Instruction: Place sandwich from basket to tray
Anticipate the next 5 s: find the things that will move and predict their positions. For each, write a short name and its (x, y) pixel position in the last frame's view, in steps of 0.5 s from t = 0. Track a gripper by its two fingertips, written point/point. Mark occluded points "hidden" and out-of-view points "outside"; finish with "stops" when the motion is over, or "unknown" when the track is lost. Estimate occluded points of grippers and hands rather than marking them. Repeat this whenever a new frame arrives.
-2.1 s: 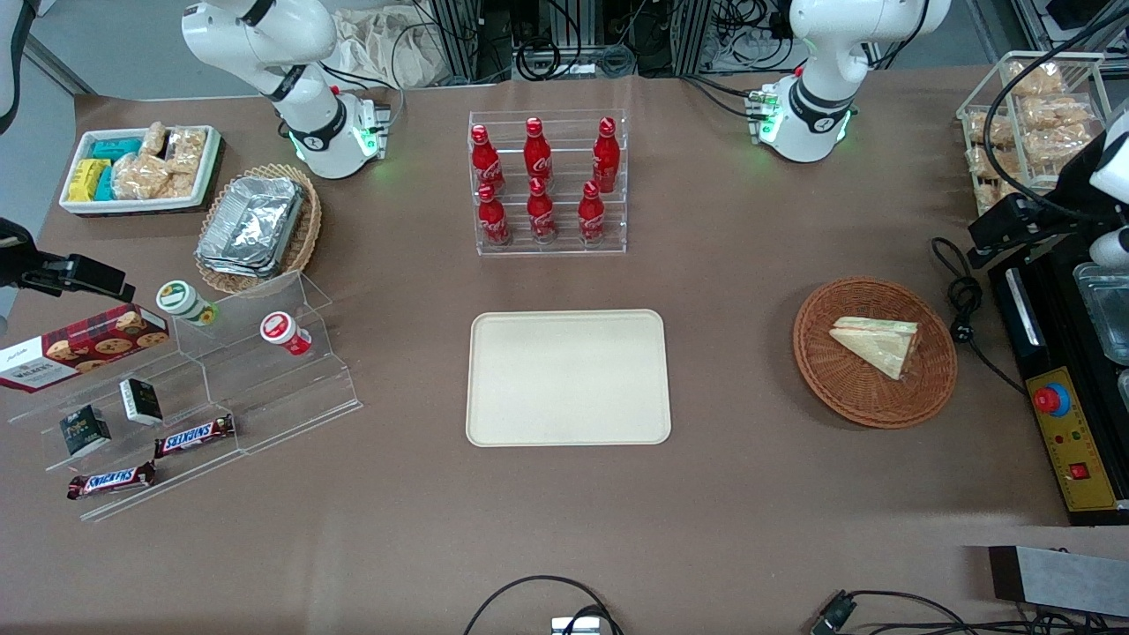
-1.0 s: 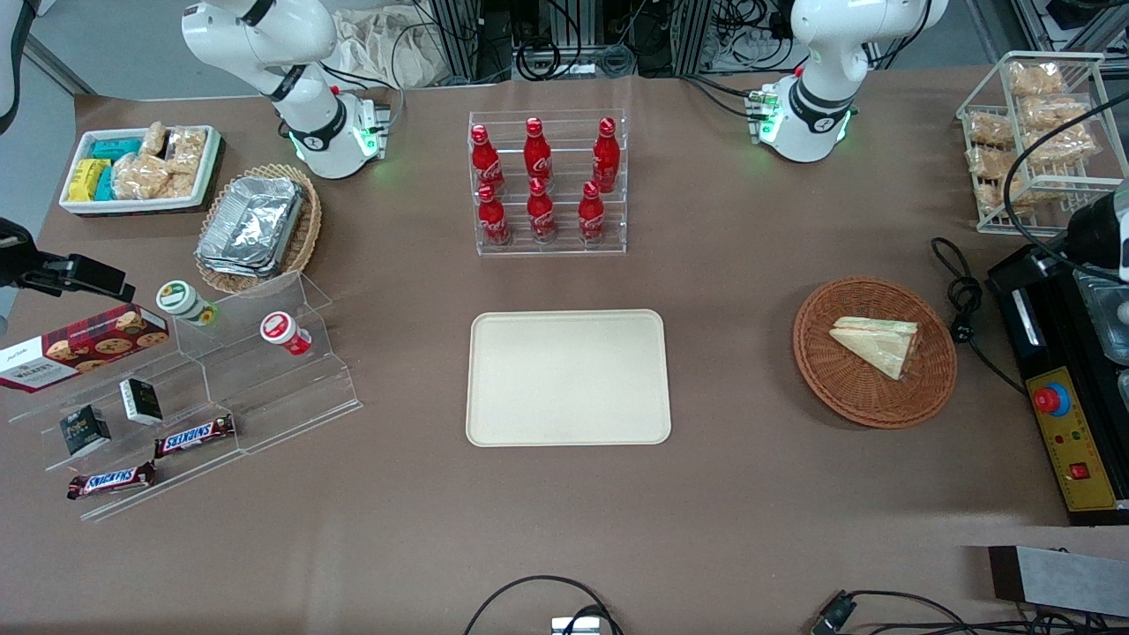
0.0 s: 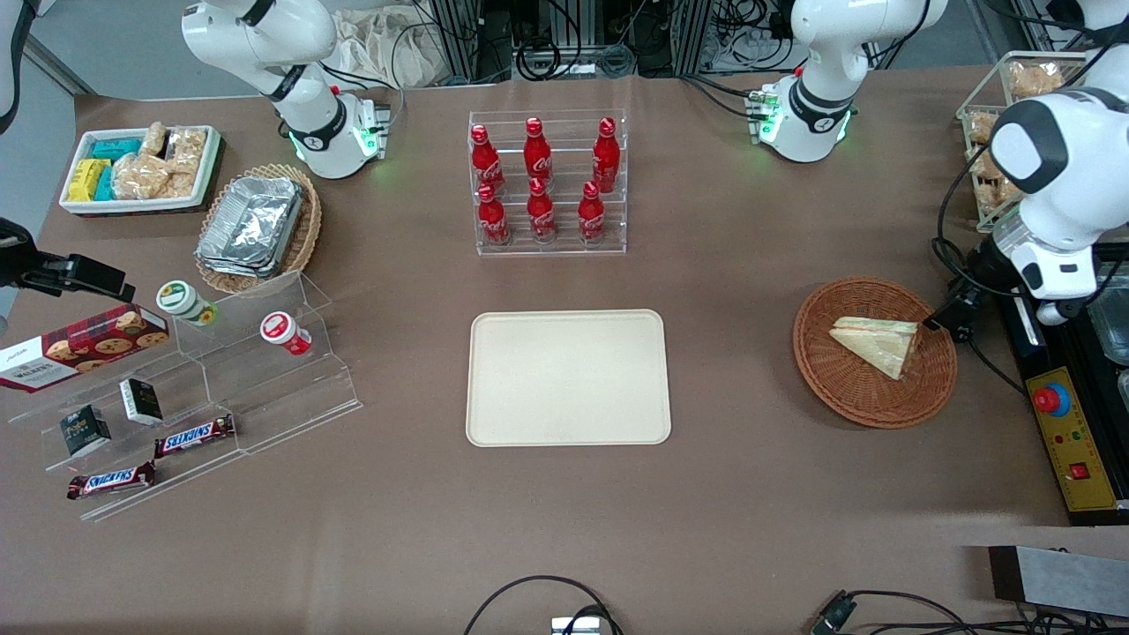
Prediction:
triangular sandwich: (878, 342) (878, 342) (878, 342) (878, 342) (878, 339) (876, 334) (866, 319) (817, 320) (762, 333) (709, 346) (669, 354)
gripper: (928, 325)/(950, 290) (905, 331)/(922, 297) (897, 340)/(913, 306) (894, 345)/(909, 311) (893, 342)/(900, 326) (892, 334)/(896, 327) (878, 320)/(886, 315) (829, 321)/(837, 319) (776, 332)/(785, 331) (708, 342)/(718, 341) (665, 347)/(674, 346)

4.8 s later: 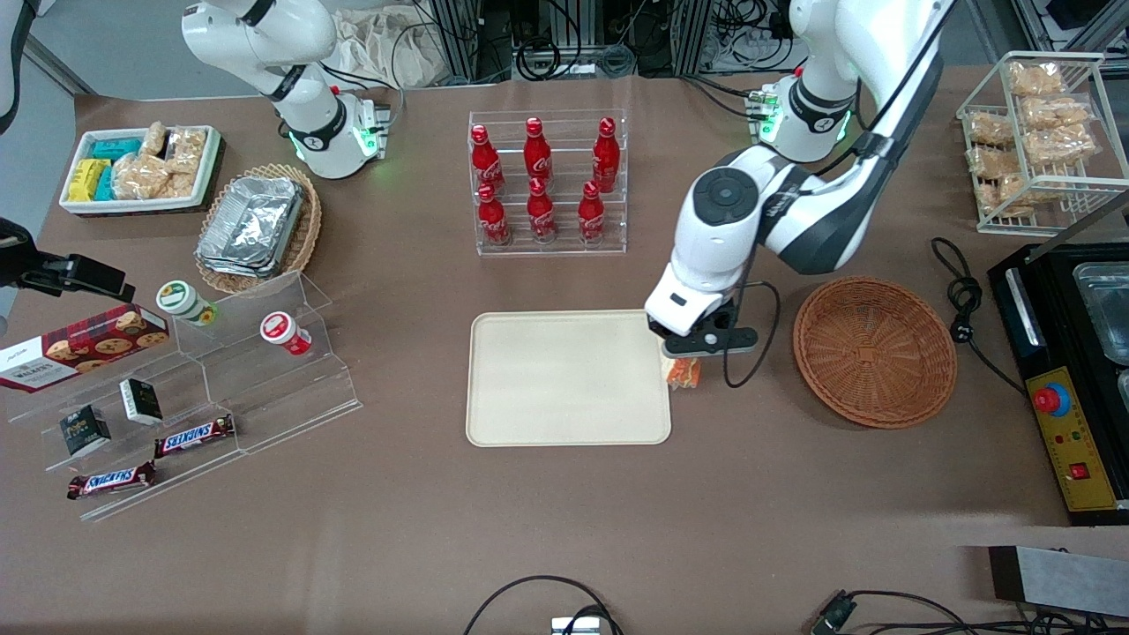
triangular sandwich: (681, 353) (652, 356) (627, 358) stops
gripper: (679, 345)/(688, 344) (650, 351)/(659, 350) (623, 355)/(632, 354) (625, 359)/(633, 359) (619, 359)/(627, 359) (605, 361)/(638, 361) (604, 371)/(652, 369) (656, 393)/(711, 379) (734, 412)/(789, 386) (820, 400)/(882, 380) (904, 352)/(973, 338)

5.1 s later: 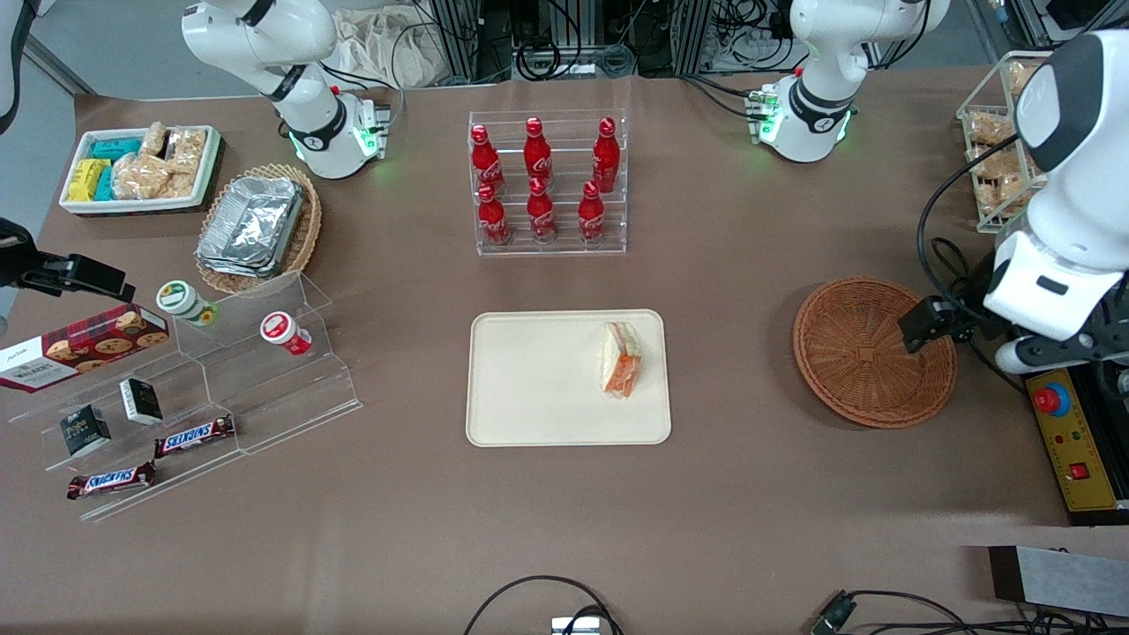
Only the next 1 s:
gripper: (911, 346)/(981, 333) (929, 293)/(1005, 283) (974, 239)/(1055, 236)

